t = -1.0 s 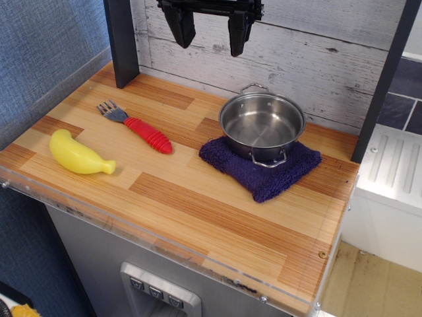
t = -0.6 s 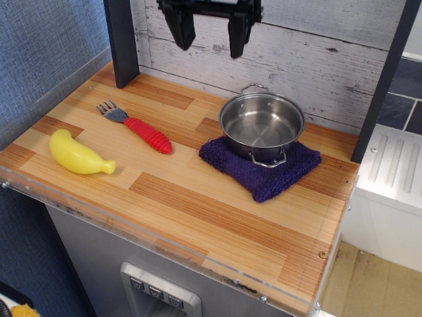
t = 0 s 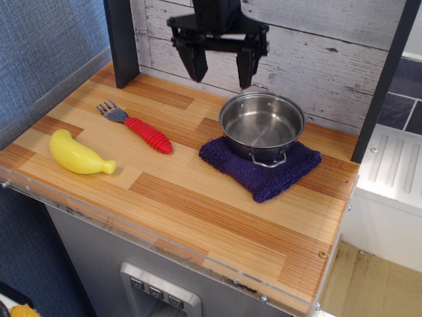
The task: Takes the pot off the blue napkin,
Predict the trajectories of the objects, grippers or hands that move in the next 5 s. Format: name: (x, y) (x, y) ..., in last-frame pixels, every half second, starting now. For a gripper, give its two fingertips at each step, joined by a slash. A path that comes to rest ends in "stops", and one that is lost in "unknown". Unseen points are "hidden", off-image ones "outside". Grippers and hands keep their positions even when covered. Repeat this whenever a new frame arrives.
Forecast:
steel pot: (262, 126) (262, 126) (262, 126) (266, 134) (266, 141) (242, 117) (218, 92) (202, 92) (198, 111) stops
dark blue napkin: (260, 160) (260, 160) (260, 160) (259, 164) (256, 169) stops
red-handled fork: (136, 127) (136, 127) (136, 127) (136, 127) (136, 127) (136, 127) (136, 127) (136, 127) (136, 127) (136, 127) (125, 136)
black gripper: (198, 82)/(245, 89) (201, 108)/(246, 117) (202, 131)/(245, 142) (215, 140)/(233, 141) (220, 147)/(231, 145) (196, 124)/(207, 121) (171, 100)/(183, 96) (158, 102)/(169, 99) (157, 122)/(167, 119) (159, 129)/(170, 127) (148, 133)/(182, 129)

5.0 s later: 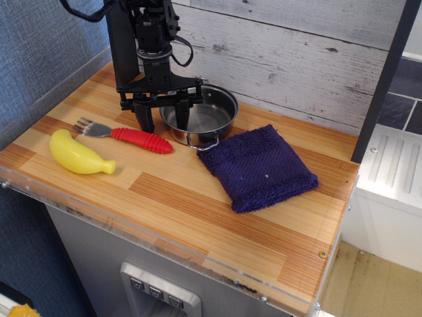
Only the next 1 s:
black gripper: (148, 133)/(182, 129) (144, 116)/(187, 112) (144, 76)/(191, 71)

